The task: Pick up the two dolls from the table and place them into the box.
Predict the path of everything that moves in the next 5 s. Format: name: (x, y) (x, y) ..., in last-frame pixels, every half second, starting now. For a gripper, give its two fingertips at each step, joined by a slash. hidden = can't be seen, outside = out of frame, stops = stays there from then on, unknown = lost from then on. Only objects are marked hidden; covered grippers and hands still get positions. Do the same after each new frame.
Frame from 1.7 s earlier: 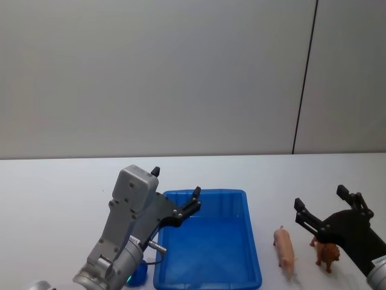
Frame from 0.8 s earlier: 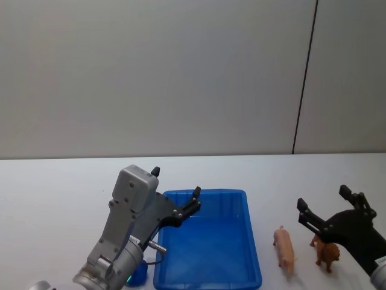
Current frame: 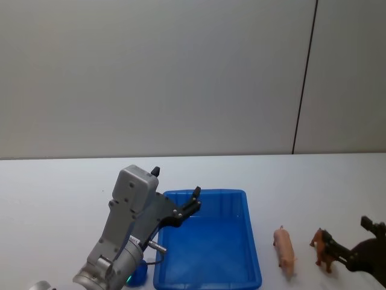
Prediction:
brown toy lion: (326, 250) (326, 250) (325, 249) (325, 242) (308, 224) (269, 205) (241, 205) (228, 231) (215, 258) (213, 263) (213, 263)
robot's right gripper: (324, 235)/(361, 221) (324, 253)/(360, 240) (318, 254)/(344, 246) (320, 247)/(334, 243) (313, 217)/(328, 212) (275, 193)/(290, 185) (228, 210)/(244, 199) (224, 217)/(252, 198) (266, 215)/(299, 197) (287, 233)/(320, 218) (283, 256)/(315, 241)

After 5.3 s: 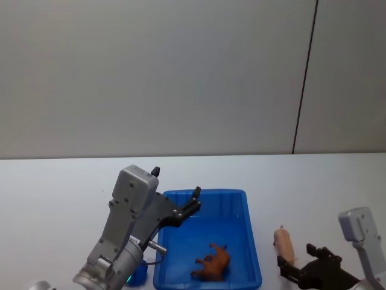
pink toy pig: (285, 250) (286, 246) (287, 222) (273, 190) (238, 195) (221, 228) stops
robot's left gripper: (157, 168)/(196, 188) (157, 168)/(196, 188) (157, 168)/(196, 188) (157, 168)/(196, 188) (157, 168)/(196, 188) (157, 168)/(196, 188) (157, 168)/(196, 188) (156, 170)/(194, 190) (134, 193)/(173, 214) (107, 227)/(147, 246) (100, 250)/(139, 267)
robot's right gripper: (279, 261)/(308, 248) (283, 258)/(297, 253) (290, 234)/(301, 230) (276, 200)/(287, 195) (236, 206)/(248, 198) (220, 216)/(245, 199) (253, 214)/(284, 195) (272, 215)/(303, 196) (277, 216)/(309, 197) stops

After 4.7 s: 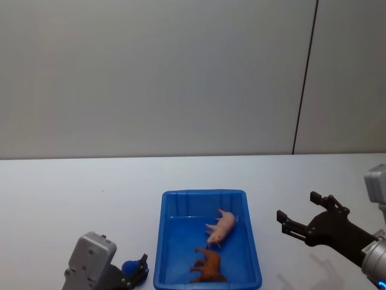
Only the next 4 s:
small rounded blue toy: (134, 272) (134, 272) (134, 272) (134, 272) (133, 271) (133, 251) (146, 220) (172, 222) (186, 253)
robot's left gripper: (103, 237)/(142, 255) (101, 255)/(139, 272) (106, 260)/(143, 277) (112, 258)/(143, 273) (124, 260)/(139, 267) (125, 244)/(133, 248) (139, 208)/(144, 211) (169, 187)/(186, 201) (175, 180)/(208, 205)

